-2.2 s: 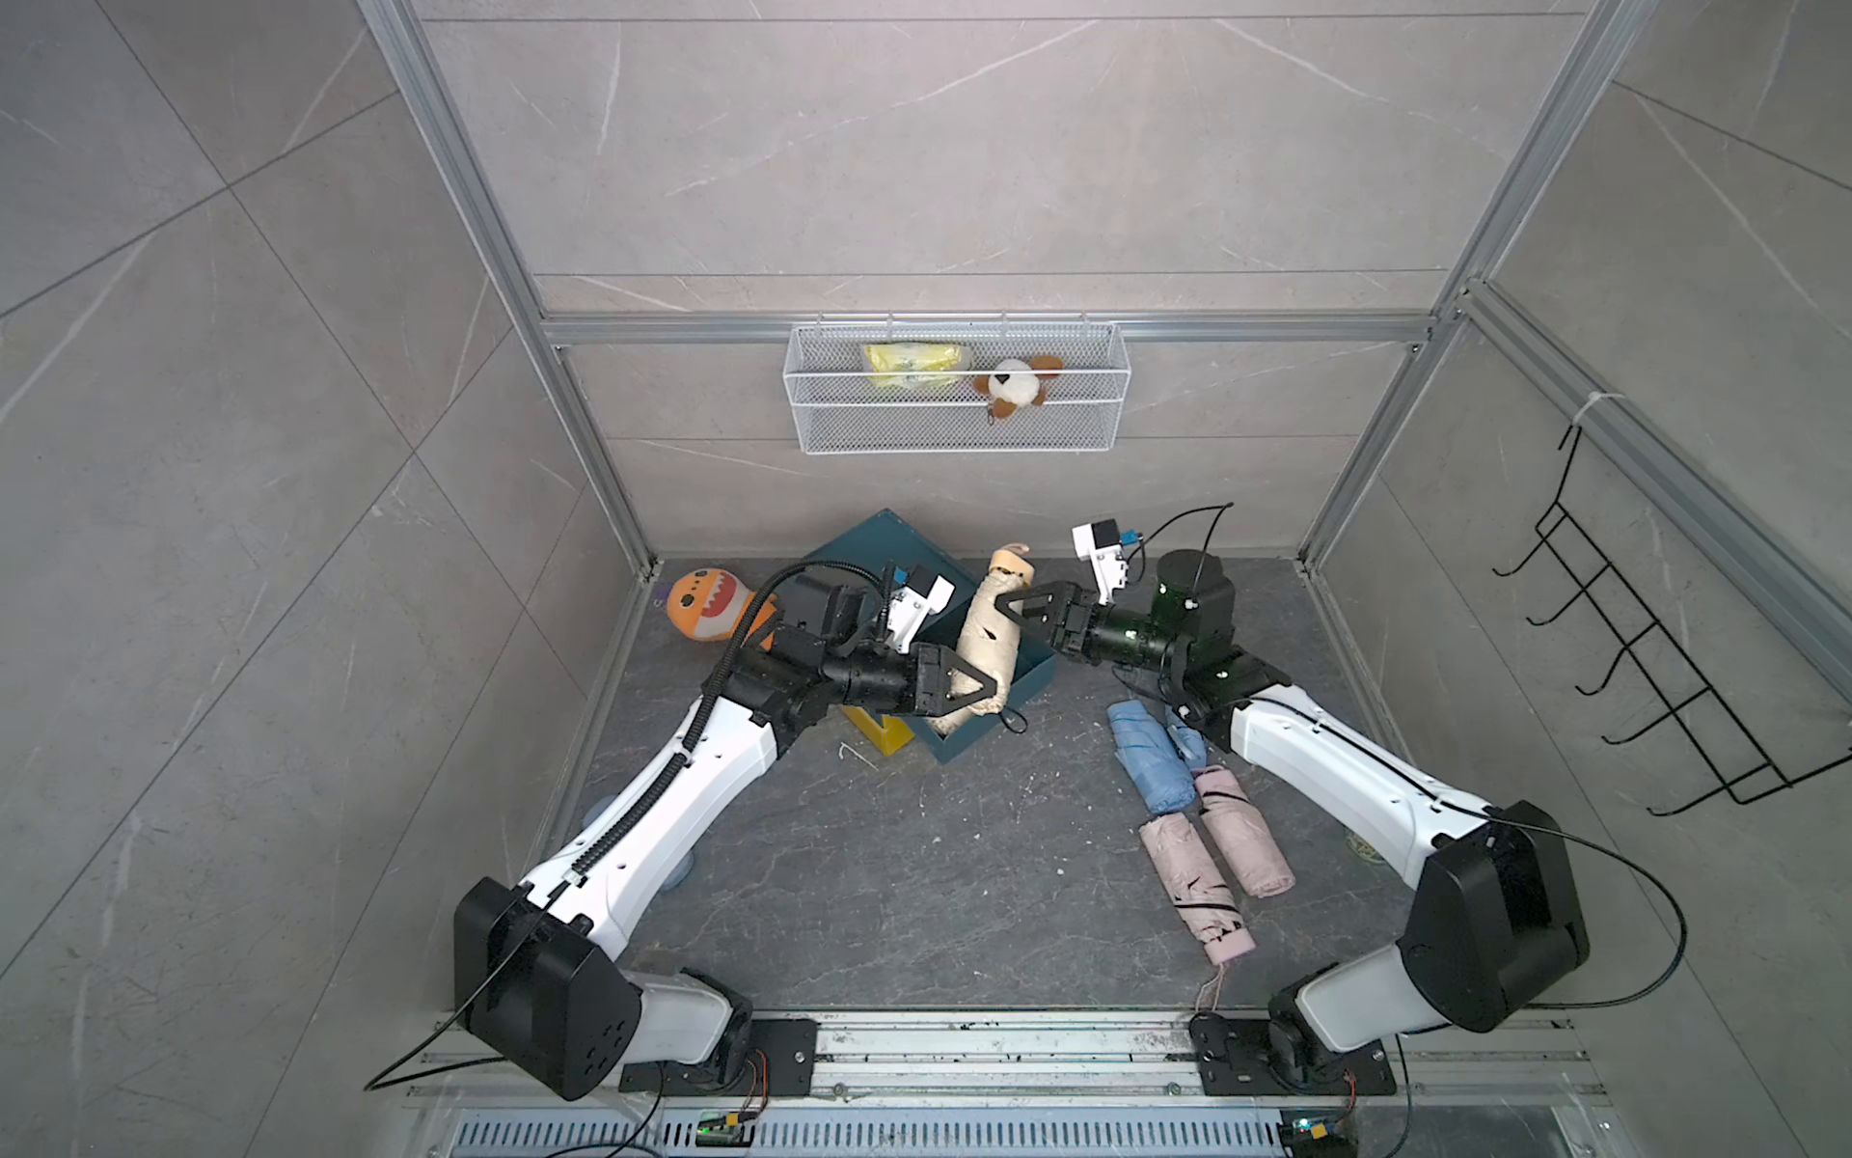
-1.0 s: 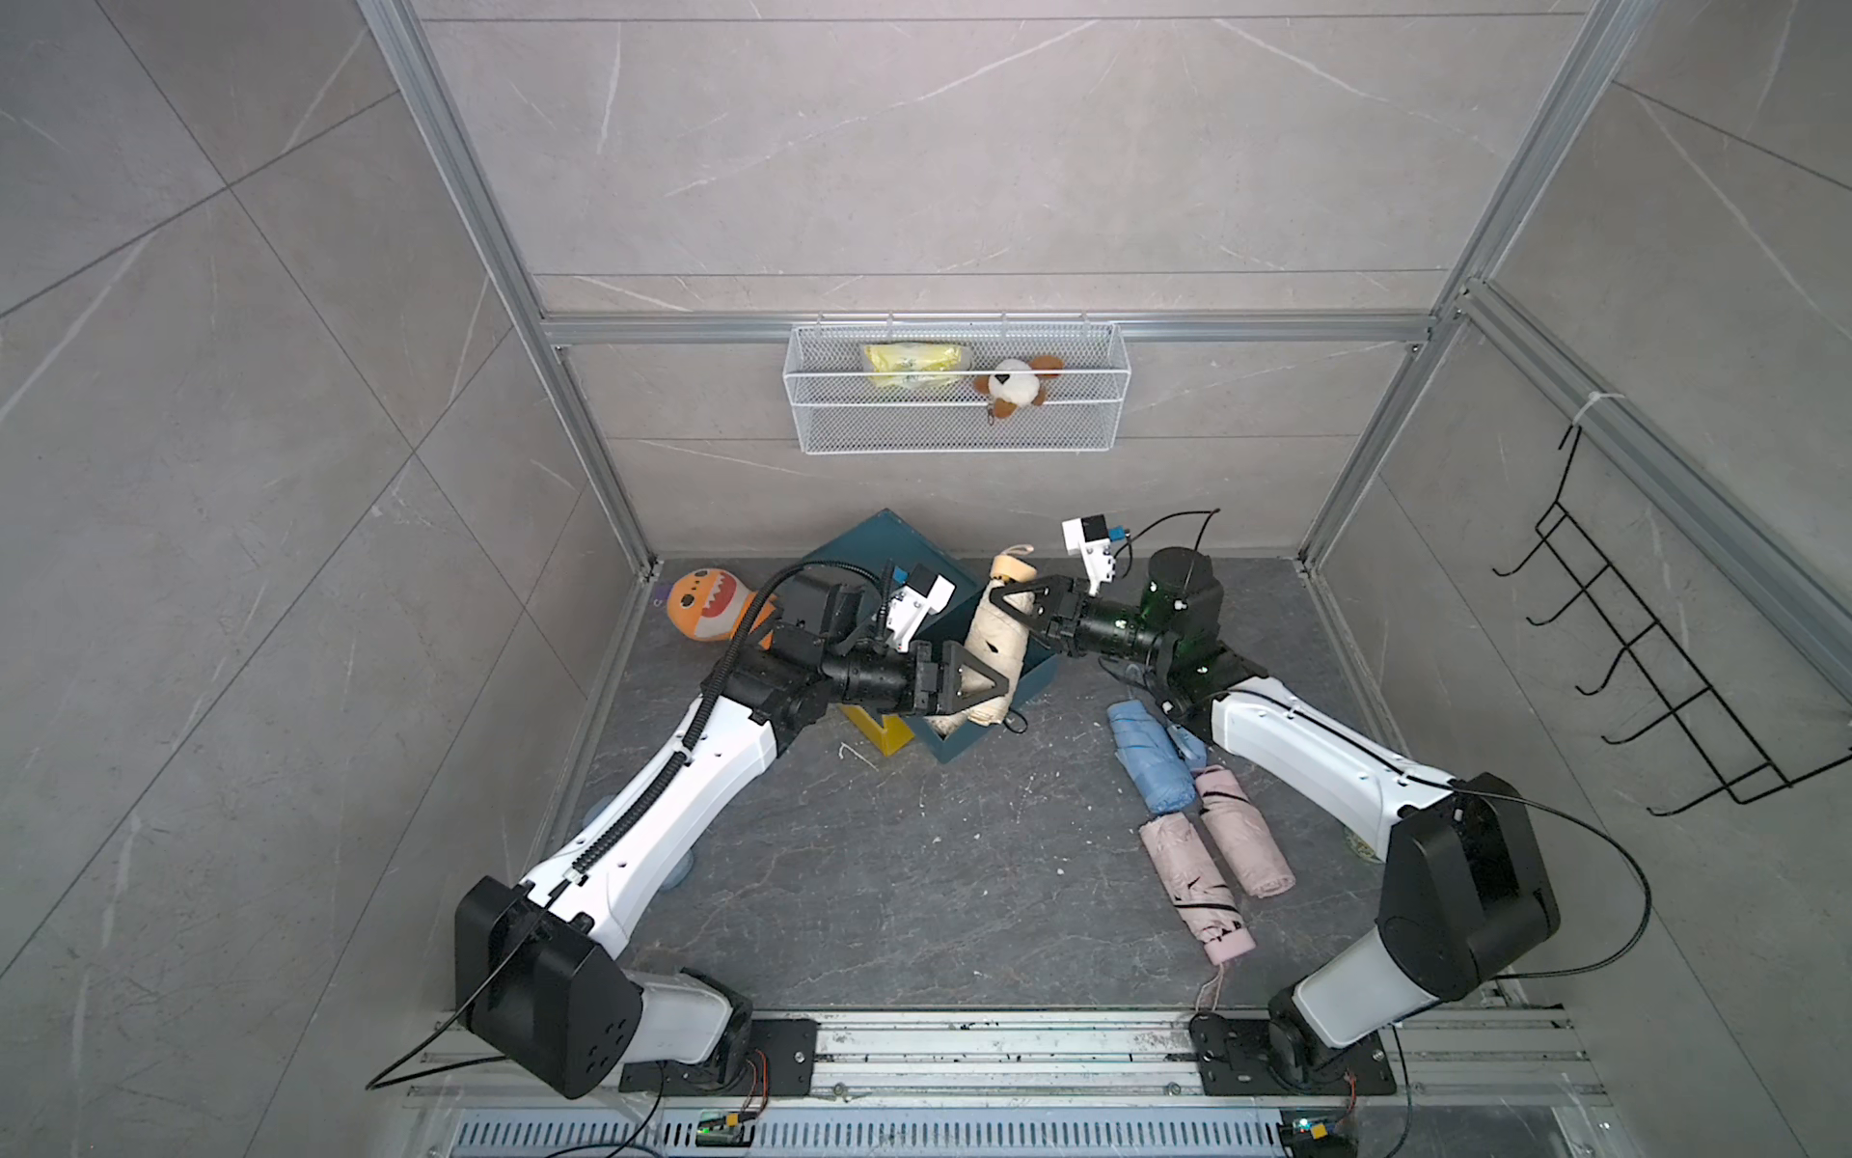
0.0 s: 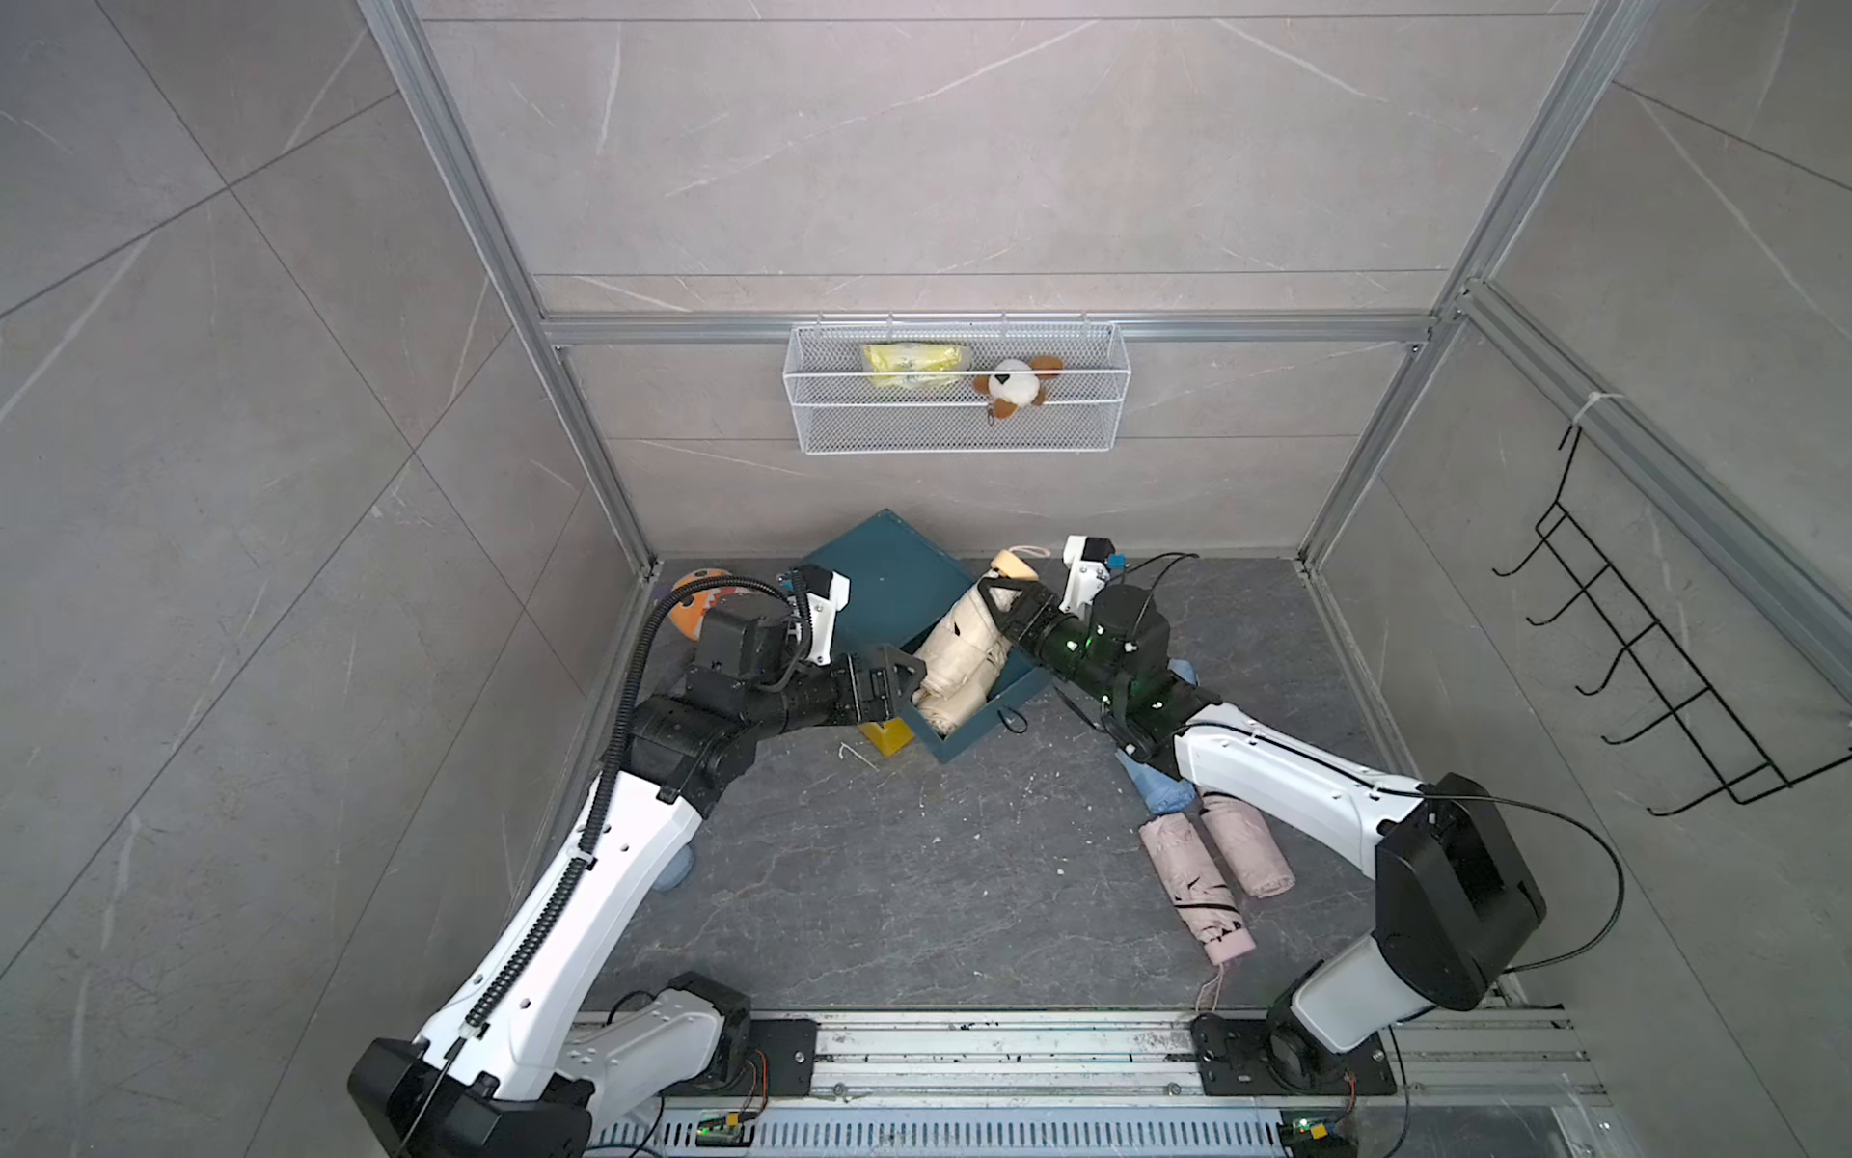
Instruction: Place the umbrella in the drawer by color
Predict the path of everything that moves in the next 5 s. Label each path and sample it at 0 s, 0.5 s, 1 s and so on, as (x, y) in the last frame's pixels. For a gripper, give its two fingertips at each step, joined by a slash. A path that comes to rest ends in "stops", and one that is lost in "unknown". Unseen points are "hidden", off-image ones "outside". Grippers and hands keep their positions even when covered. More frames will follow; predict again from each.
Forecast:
robot's left gripper: (863, 675)/(923, 669) (862, 676)/(922, 670) (862, 676)/(922, 670) (860, 675)/(921, 669) (857, 675)/(919, 668) (857, 677)/(919, 670) (857, 679)/(919, 671) (858, 680)/(920, 672) (858, 682)/(920, 673) (858, 683)/(919, 674) (811, 666)/(873, 641)
robot's right gripper: (981, 582)/(992, 593) (969, 593)/(984, 607) (983, 579)/(1017, 600) (990, 538)/(1031, 555) (968, 573)/(1009, 587) (946, 590)/(985, 601) (953, 596)/(996, 605) (963, 602)/(1009, 608) (942, 606)/(987, 609) (925, 618)/(970, 620) (956, 578)/(1008, 576)

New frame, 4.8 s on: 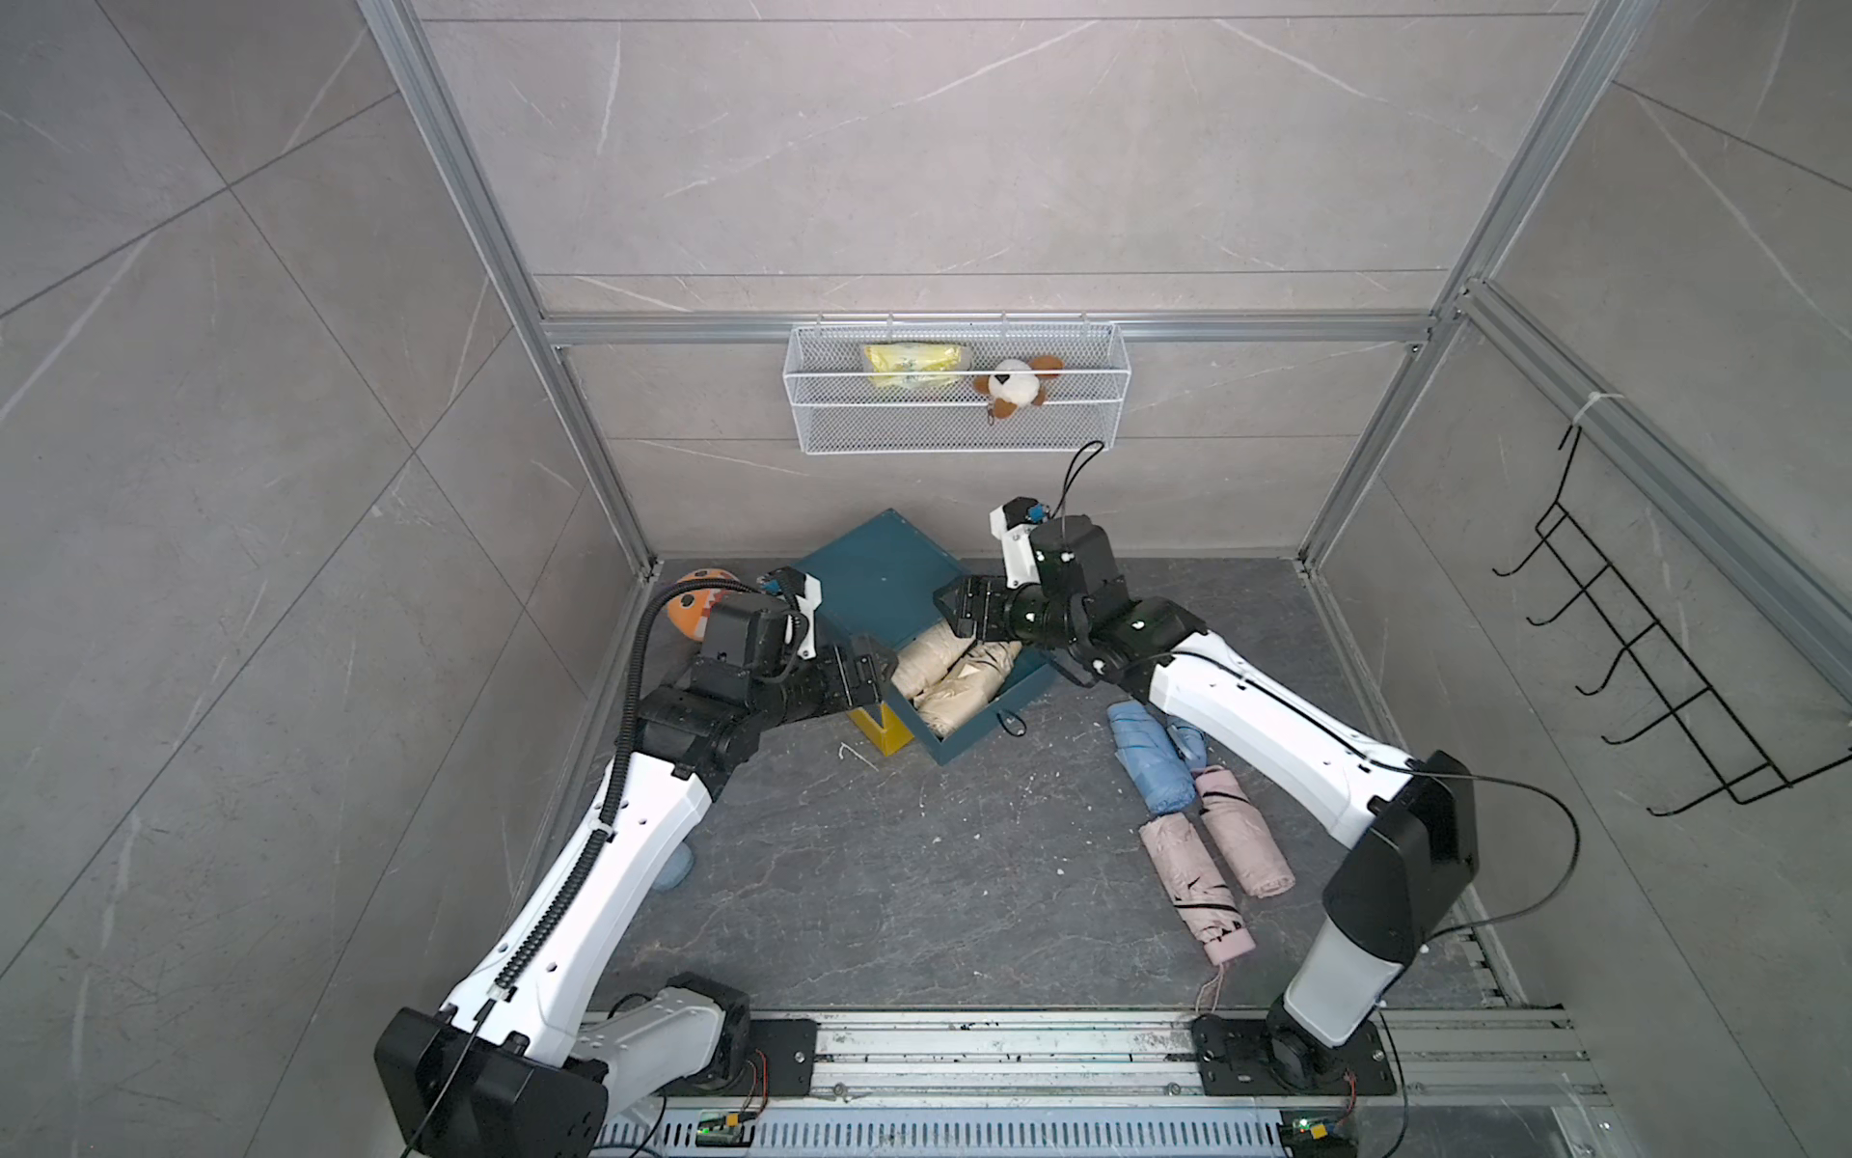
beige folded umbrella: (967, 680) (967, 680) (967, 680) (967, 680) (962, 676) (953, 663) (940, 646) hidden hidden hidden hidden
teal drawer: (967, 677) (967, 677) (967, 677) (967, 677) (960, 672) (950, 661) (929, 640) (917, 627) stops
robot's left gripper: (831, 675)/(895, 659) (806, 657)/(865, 627) (821, 642)/(876, 610) (834, 639)/(875, 613) stops
robot's right gripper: (935, 598)/(984, 598) (987, 650)/(1038, 641) (1009, 724)/(1054, 709) (988, 736)/(1023, 726) (985, 718)/(1006, 711) (981, 702)/(993, 698) (951, 667)/(963, 665) (929, 636)/(948, 638) (933, 642)/(963, 647) (956, 658)/(988, 665) (940, 657)/(965, 666)

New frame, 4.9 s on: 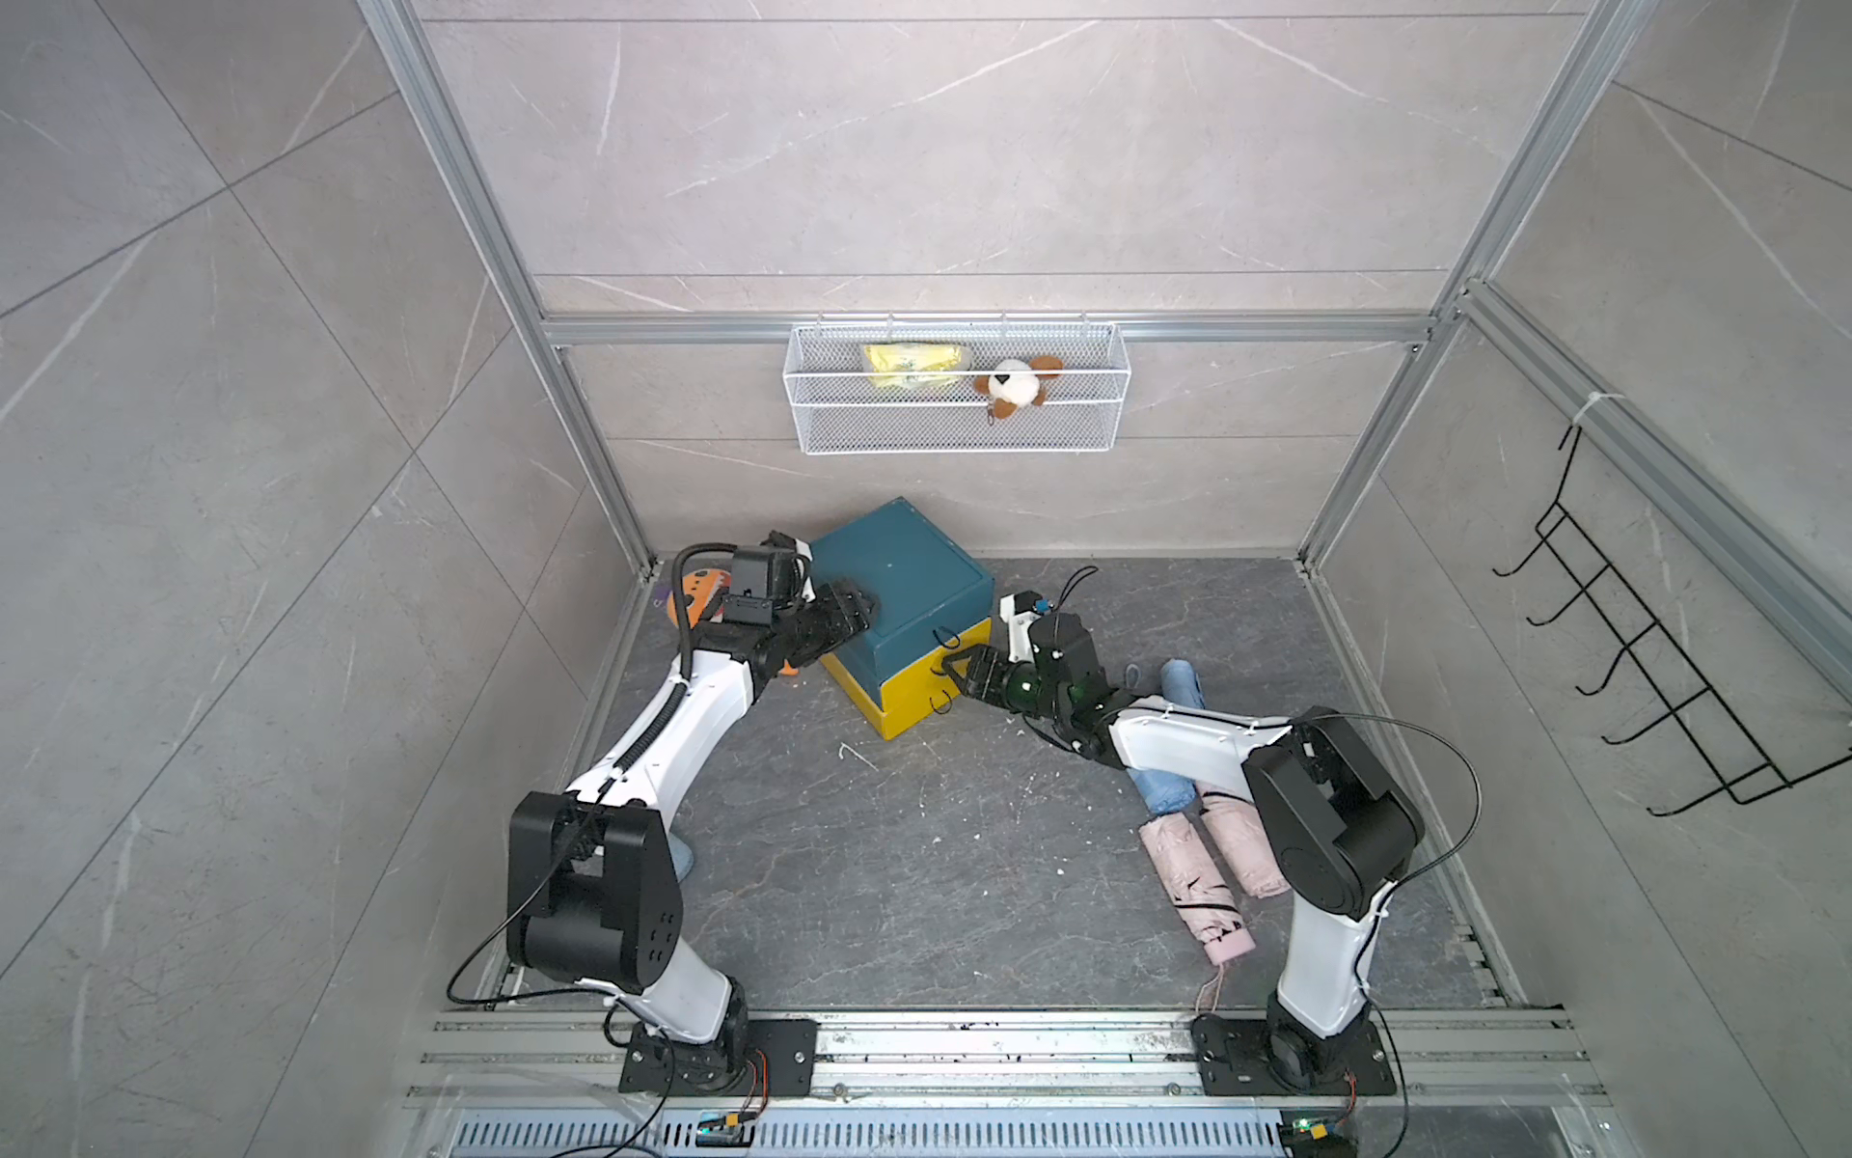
yellow drawer: (915, 663) (915, 663) (915, 663) (940, 677) (969, 701) stops
robot's left gripper: (842, 629)/(880, 605) (842, 629)/(880, 605) (842, 629)/(880, 605) (842, 629)/(880, 605) (842, 629)/(880, 605) (842, 629)/(880, 605) (836, 639)/(882, 610) (809, 634)/(861, 605) (929, 682)/(988, 677) (972, 727)/(1028, 731) (975, 725)/(1031, 729)
robot's right gripper: (943, 662)/(970, 671) (938, 660)/(953, 667) (943, 664)/(946, 666) (977, 698)/(981, 699) (1007, 743)/(1011, 744) (1009, 746)/(1016, 748) (1010, 730)/(1046, 734) (1071, 697)/(1122, 703) (1108, 690)/(1174, 699) (1109, 724)/(1172, 732) (1097, 725)/(1157, 732)

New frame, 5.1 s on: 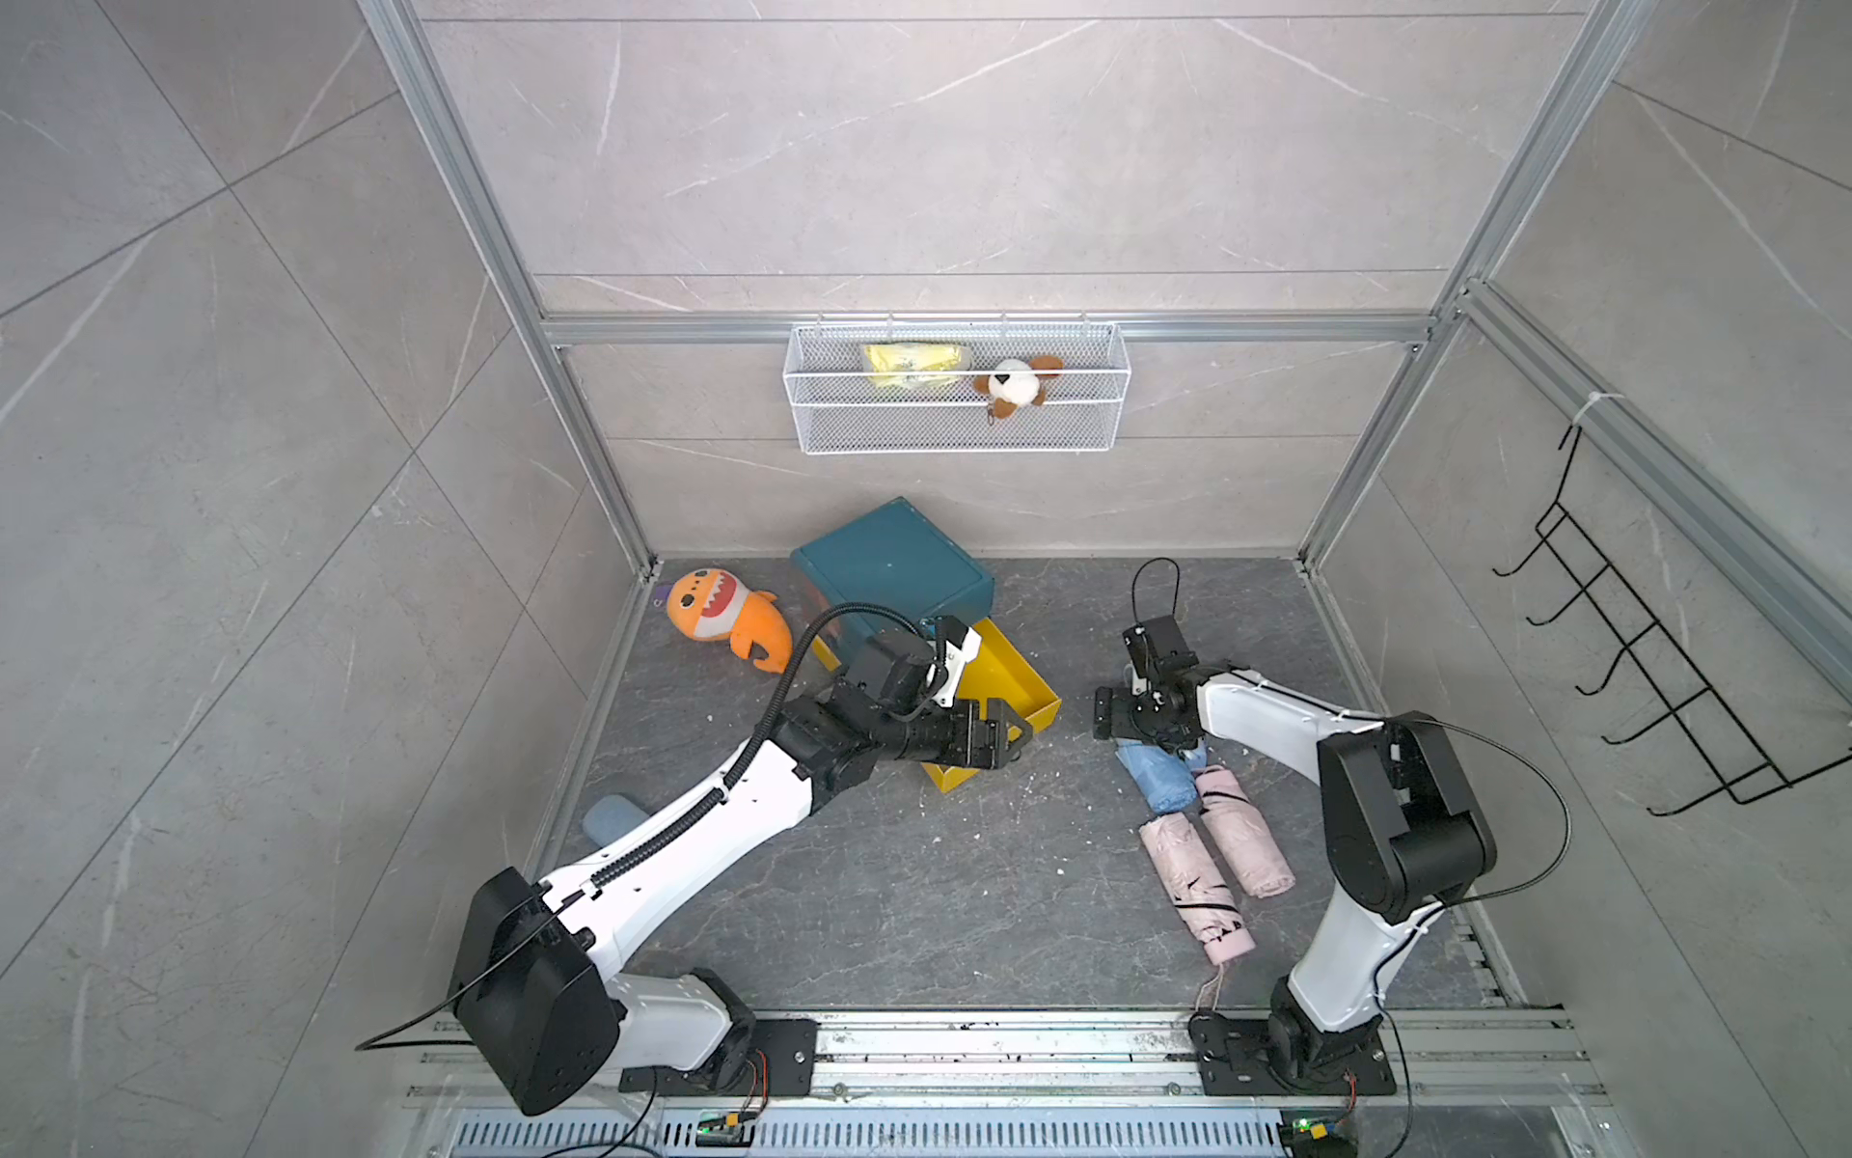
blue folded umbrella: (1152, 756) (1149, 756) (1126, 753) (1112, 743) (1096, 687) (1076, 656) (1050, 654) (1043, 650) (1015, 665) stops
robot's left gripper: (974, 728)/(1030, 732) (974, 730)/(1029, 734) (972, 729)/(1027, 734) (970, 728)/(1026, 734) (979, 702)/(1036, 708) (1010, 703)/(1067, 711) (1022, 696)/(1078, 703) (1039, 703)/(1058, 706) (1007, 713)/(1026, 715) (1000, 707)/(1015, 707) (1012, 722)/(1025, 721)
robot's right gripper: (1099, 724)/(1159, 731) (1101, 730)/(1156, 734) (1104, 728)/(1132, 730) (1097, 722)/(1124, 725) (1100, 657)/(1126, 662) (1042, 616)/(1067, 623) (1029, 616)/(1053, 624) (1030, 612)/(1054, 620) (1043, 602)/(1084, 617) (1043, 638)/(1075, 647) (1031, 629)/(1055, 639)

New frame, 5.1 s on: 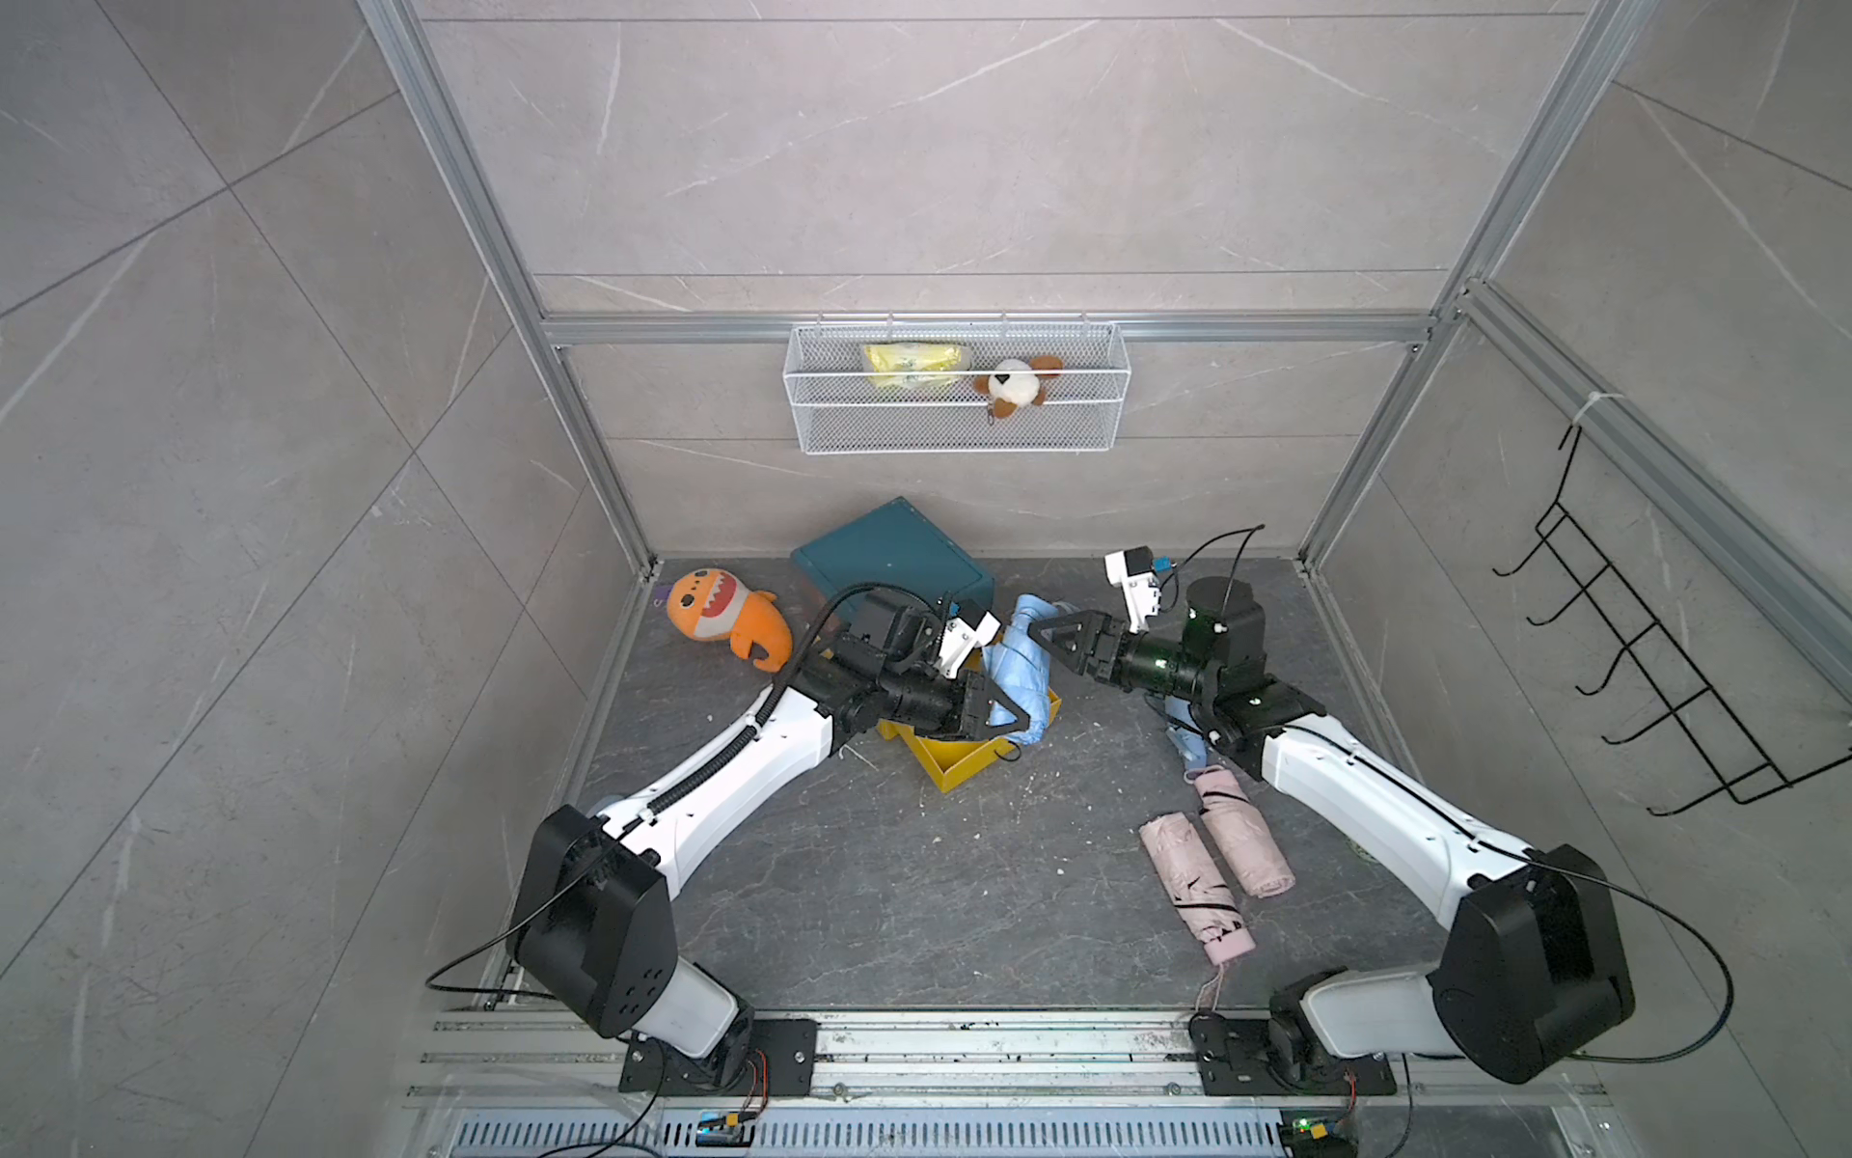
blue folded umbrella: (1019, 669) (1024, 666) (1024, 663) (1016, 676) (995, 691) (979, 689) (970, 703) (975, 714) stops
robot's left gripper: (1013, 722)/(1026, 721) (1020, 721)/(1032, 720) (1020, 718)/(1033, 714) (977, 690)/(1009, 682) (900, 676)/(948, 671) (883, 724)/(932, 718) (885, 722)/(933, 716) (887, 719)/(934, 713) (897, 714)/(946, 708) (965, 694)/(1016, 699) (1014, 706)/(1064, 714)
robot's right gripper: (1029, 629)/(1052, 639) (1021, 628)/(1040, 639) (1020, 626)/(1027, 632) (1030, 630)/(1037, 635) (997, 650)/(1006, 655) (987, 652)/(997, 657) (978, 665)/(994, 673) (986, 646)/(1013, 659) (1020, 622)/(1070, 635) (1090, 612)/(1152, 624) (1145, 644)/(1205, 660)

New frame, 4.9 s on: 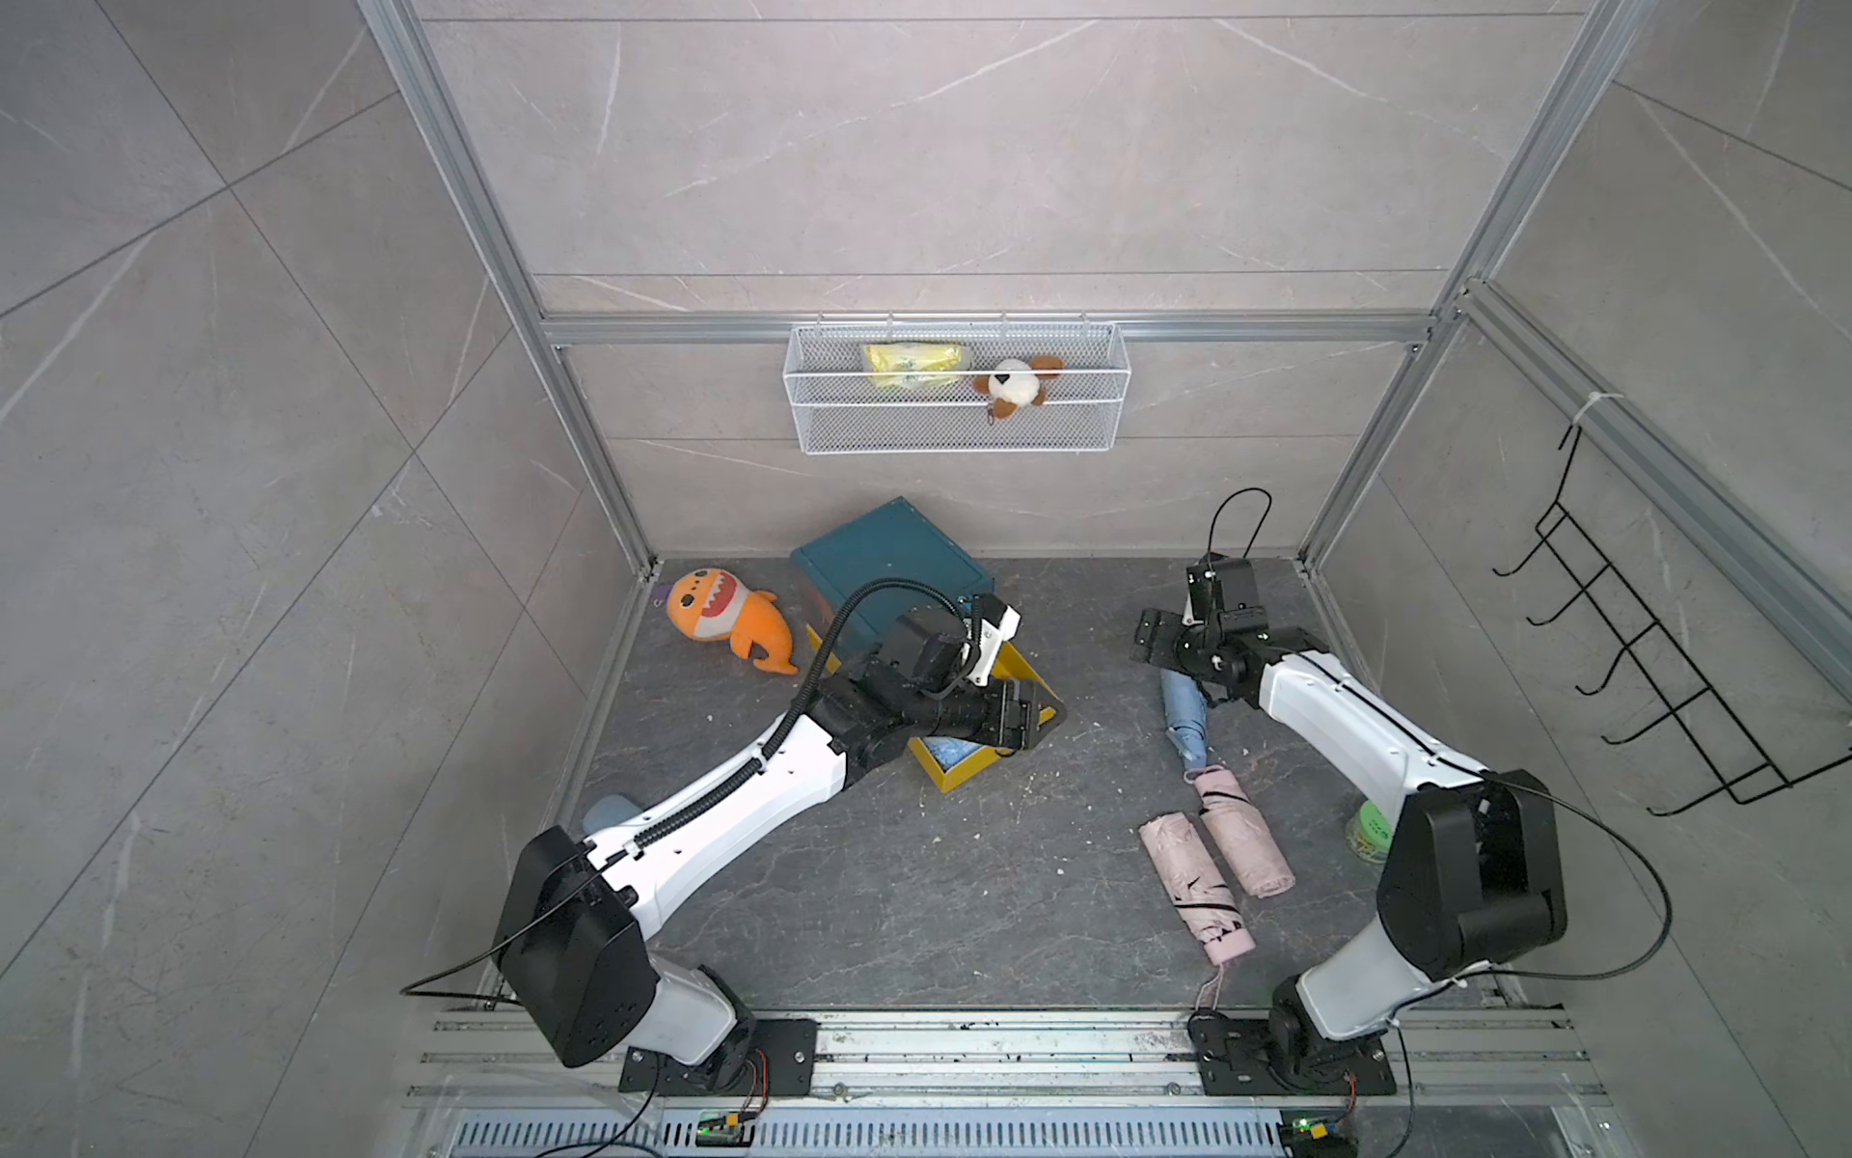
blue folded umbrella: (1186, 715) (1186, 715) (1186, 715) (1180, 715) (1168, 708) (1115, 678) (1033, 664) (1007, 658) (1001, 663) (1008, 679) (1013, 686)
robot's left gripper: (1012, 704)/(1063, 712) (1016, 706)/(1067, 714) (1015, 712)/(1065, 720) (1007, 721)/(1058, 729) (975, 704)/(1027, 709) (946, 686)/(995, 682) (970, 671)/(1012, 667) (983, 671)/(1018, 665) (1001, 667)/(1011, 664) (1001, 694)/(1011, 692) (1012, 698)/(1021, 696)
robot's right gripper: (1137, 635)/(1197, 651) (1156, 656)/(1215, 670) (1150, 676)/(1205, 684) (1164, 685)/(1187, 688) (1163, 672)/(1184, 678) (1096, 629)/(1111, 636) (1022, 611)/(1028, 620) (994, 608)/(998, 617) (992, 602)/(995, 616) (1026, 613)/(1051, 630) (1033, 648)/(1062, 653)

